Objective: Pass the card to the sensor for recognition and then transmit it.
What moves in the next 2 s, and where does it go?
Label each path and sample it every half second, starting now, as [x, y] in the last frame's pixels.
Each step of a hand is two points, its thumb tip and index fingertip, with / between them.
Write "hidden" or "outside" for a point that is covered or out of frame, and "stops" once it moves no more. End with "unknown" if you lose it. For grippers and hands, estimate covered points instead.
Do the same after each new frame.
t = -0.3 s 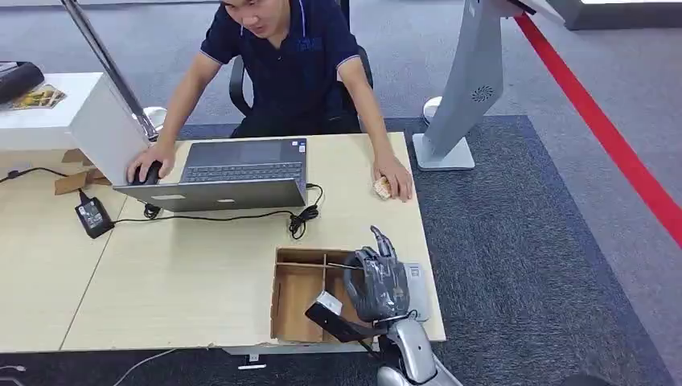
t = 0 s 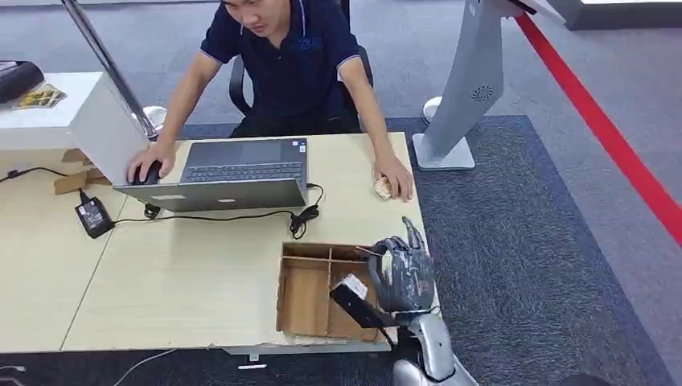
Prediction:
thin card: [370, 252] [445, 214] [479, 193] [444, 197] [420, 198]
wooden desk organizer: [328, 291] [338, 282] [344, 276] stops
crumpled tissue: [385, 187] [403, 162] [416, 160] [405, 173] [393, 176]
robot hand: [374, 256]/[378, 245] [453, 225]/[458, 216] [490, 207]/[494, 199] [450, 207]/[456, 196] [422, 207]/[430, 192]
human hand on the right: [377, 181]/[395, 197] [395, 163]/[417, 179] [407, 161]/[436, 182] [404, 177]/[429, 194] [400, 186]/[419, 195]

